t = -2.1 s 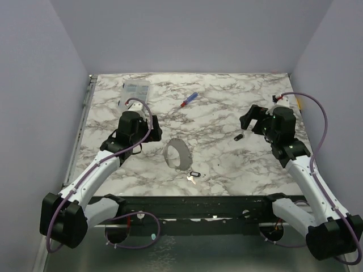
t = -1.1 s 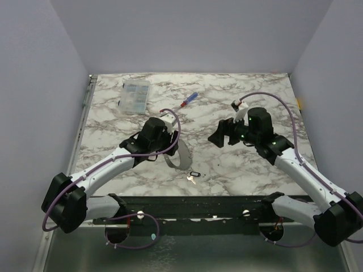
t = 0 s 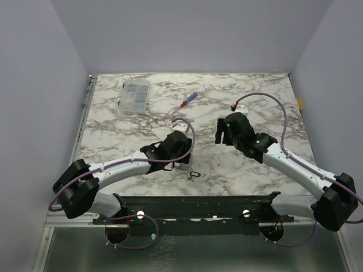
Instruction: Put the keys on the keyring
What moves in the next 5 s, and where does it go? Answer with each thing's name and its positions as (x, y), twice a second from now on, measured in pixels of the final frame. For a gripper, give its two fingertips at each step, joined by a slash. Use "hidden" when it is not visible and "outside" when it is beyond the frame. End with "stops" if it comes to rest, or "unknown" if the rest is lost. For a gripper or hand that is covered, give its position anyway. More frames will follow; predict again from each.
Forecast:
flat metal keyring plate: (178, 154) (178, 154) (178, 154) (178, 154) (179, 154) hidden hidden (198, 151) (193, 153) (189, 156) (189, 160)
silver key with black-framed tag: (193, 177) (193, 177) (193, 177) (194, 177) (194, 177) (194, 175) (205, 170) (214, 162) (208, 163) (199, 176) (183, 182)
robot's left gripper: (180, 152)/(190, 154) (189, 153)/(197, 154) (189, 154)/(195, 155) (190, 153)/(195, 155) (193, 154)/(194, 154) (195, 153)/(195, 153) (202, 148)/(202, 148) (195, 144)/(195, 144) (190, 149)/(190, 149) stops
robot's right gripper: (216, 135)/(232, 135) (224, 140)/(239, 141) (223, 141)/(239, 142) (223, 142)/(238, 143) (223, 143)/(239, 143) (224, 142)/(239, 142) (221, 140)/(235, 136) (216, 149)/(224, 138) (206, 154)/(208, 143) (200, 154)/(201, 144) (198, 158)/(197, 150)

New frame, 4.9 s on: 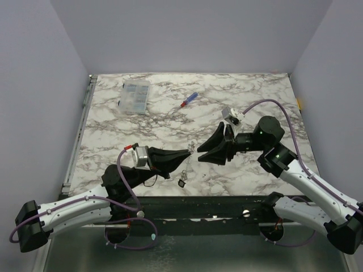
flat metal keyring plate: (189, 159) (191, 162) (192, 155) (190, 153) (190, 161) (187, 176) (171, 184) (171, 183) (172, 184) (173, 185) (175, 186)
silver key with black-framed tag: (182, 181) (186, 184) (196, 178) (194, 174) (189, 183) (189, 199) (186, 201) stops
robot's left gripper: (189, 151)/(189, 151) (191, 151)/(191, 151) (190, 148)/(190, 148) (188, 144)/(188, 144) (184, 140)/(188, 147) (184, 134)/(192, 147) (177, 157)/(190, 165) (153, 181)/(167, 178) (154, 186)/(162, 184) (157, 188)/(161, 187) (162, 186)/(162, 186)
robot's right gripper: (199, 159)/(197, 150) (196, 155)/(195, 149) (193, 150)/(192, 147) (190, 145)/(190, 145) (193, 145)/(193, 145) (196, 141)/(196, 141) (205, 141)/(212, 136) (206, 146)/(219, 142) (208, 148)/(221, 144) stops

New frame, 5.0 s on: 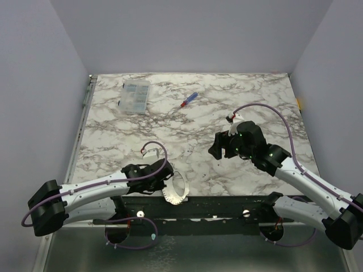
flat metal keyring plate: (175, 186) (179, 175) (189, 163) (194, 163) (196, 169) (196, 175) (200, 170) (206, 165) (208, 163) (207, 158) (205, 154)
silver key with black-framed tag: (185, 200) (184, 197) (184, 188) (179, 186) (177, 188) (176, 191) (179, 196) (201, 196) (222, 186) (213, 182) (207, 180)
robot's left gripper: (162, 185)/(162, 185) (172, 170)/(172, 170) (183, 157)/(183, 157) (192, 154)/(192, 154) (194, 156)/(194, 156) (195, 161)/(195, 161) (199, 162)/(199, 162) (207, 156)/(207, 156) (210, 147)/(210, 147) (212, 144)/(212, 144) (211, 140)/(211, 140)
robot's right gripper: (209, 150)/(222, 146) (201, 151)/(211, 144) (198, 156)/(202, 142) (196, 152)/(203, 135) (200, 161)/(200, 160) (202, 166)/(201, 166) (207, 175)/(200, 156) (211, 161)/(211, 137) (214, 160)/(214, 137) (210, 153)/(209, 142) (208, 147)/(207, 145)

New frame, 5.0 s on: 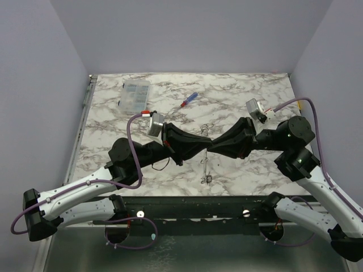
flat metal keyring plate: (205, 154) (204, 154) (205, 155) (212, 151) (218, 144) (218, 149) (217, 156) stops
silver key with black-framed tag: (208, 180) (206, 182) (203, 185) (208, 182) (213, 175) (212, 176) (209, 181) (206, 181) (207, 182) (210, 183) (216, 184)
robot's left gripper: (211, 140)/(211, 140) (211, 139)/(211, 139) (202, 127)/(208, 146) (190, 128)/(201, 148) (187, 135)/(199, 155) (199, 130)/(207, 147) (214, 130)/(217, 144) (218, 142)/(218, 153) (221, 147)/(221, 154) (221, 151)/(221, 152) (219, 152)/(219, 152)
robot's right gripper: (208, 148)/(207, 145) (208, 147)/(208, 147) (207, 148)/(207, 148) (215, 145)/(215, 145) (220, 139)/(220, 139) (220, 143)/(220, 143) (219, 151)/(219, 151) (219, 153)/(219, 153) stops

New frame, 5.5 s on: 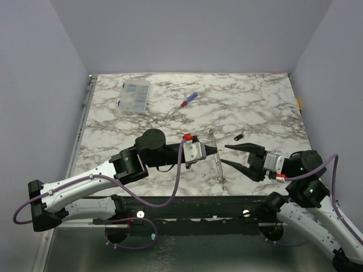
flat metal keyring plate: (216, 156) (214, 157) (214, 158) (214, 161) (215, 161) (216, 161) (216, 161) (217, 164) (230, 154) (248, 139) (268, 124)
silver key with black-framed tag: (222, 185) (213, 188) (209, 190) (210, 193) (208, 194) (207, 193) (202, 193) (203, 196) (211, 176) (222, 149) (238, 120)
robot's left gripper: (218, 150)/(218, 150) (215, 150)/(215, 150) (214, 151)/(214, 151) (215, 154)/(215, 154) (217, 156)/(217, 156) (217, 156)/(217, 156) (217, 156)/(217, 156) (214, 148)/(216, 161) (206, 147)/(209, 170) (210, 140)/(218, 159) (214, 130)/(227, 145)
robot's right gripper: (221, 159)/(225, 146) (222, 158)/(226, 144) (219, 159)/(220, 146) (219, 160)/(219, 150) (216, 159)/(216, 151) (218, 158)/(218, 151) (217, 156)/(217, 156) (217, 159)/(217, 159) (221, 158)/(221, 158) (237, 142)/(237, 142) (266, 113)/(266, 113)

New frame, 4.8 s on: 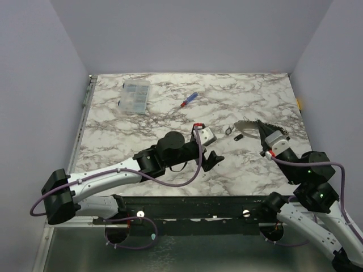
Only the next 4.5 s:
flat metal keyring plate: (260, 130) (280, 118) (290, 114) (291, 116) (292, 117) (291, 117) (286, 119) (273, 124) (268, 125) (264, 125)
silver key with black-framed tag: (229, 131) (252, 119) (267, 111) (265, 112) (263, 117) (261, 119) (256, 119) (243, 126) (240, 128) (237, 129)
robot's left gripper: (213, 138)/(224, 156) (222, 126)/(235, 133) (240, 132)/(249, 135) (241, 130)/(247, 132) (242, 132)/(245, 133) (240, 134)/(240, 134) (218, 145)/(218, 145) (197, 158)/(200, 160) (195, 154)/(201, 156) (191, 159)/(196, 161)
robot's right gripper: (257, 119)/(257, 119) (280, 104)/(280, 104) (292, 98)/(292, 98) (297, 102)/(297, 102) (296, 103)/(296, 103) (296, 104)/(296, 104) (289, 105)/(289, 105) (275, 110)/(276, 110) (271, 111)/(271, 111) (266, 112)/(266, 112)

